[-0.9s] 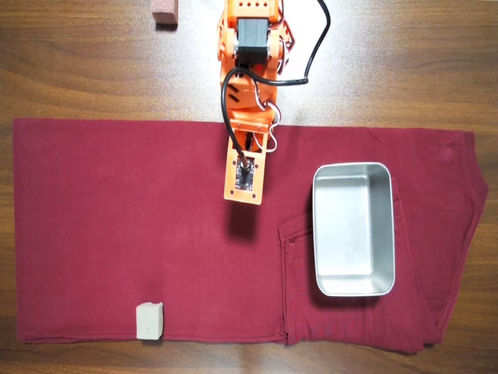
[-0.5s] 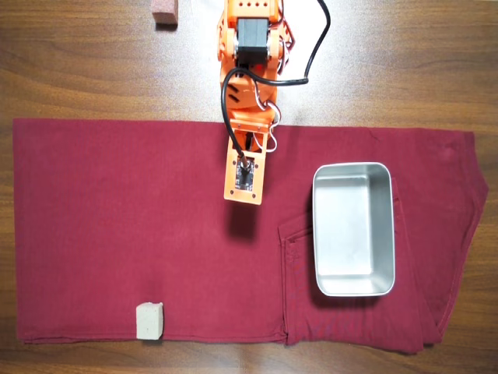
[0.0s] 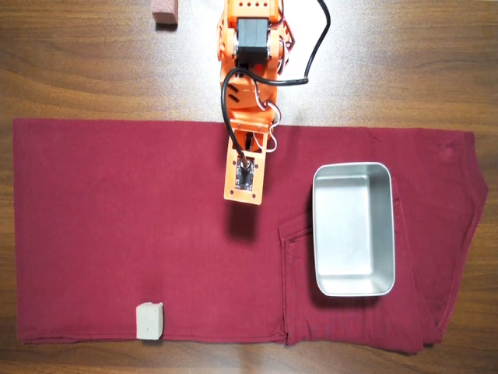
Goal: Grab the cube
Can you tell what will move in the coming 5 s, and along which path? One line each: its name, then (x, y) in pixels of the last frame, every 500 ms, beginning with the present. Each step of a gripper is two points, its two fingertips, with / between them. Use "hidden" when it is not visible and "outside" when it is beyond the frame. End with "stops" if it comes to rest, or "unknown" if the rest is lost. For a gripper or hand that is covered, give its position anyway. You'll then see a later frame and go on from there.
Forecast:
beige cube: (149, 321) (149, 321) hidden hidden hidden hidden (342, 208) stops
orange gripper: (244, 146)/(250, 147) (200, 202)/(241, 210) (131, 315)/(167, 343) (124, 306)/(149, 316) (341, 251)/(371, 249) (349, 232)/(379, 228) (281, 208)/(294, 207) (247, 168)/(254, 168) (242, 148)/(248, 148) stops

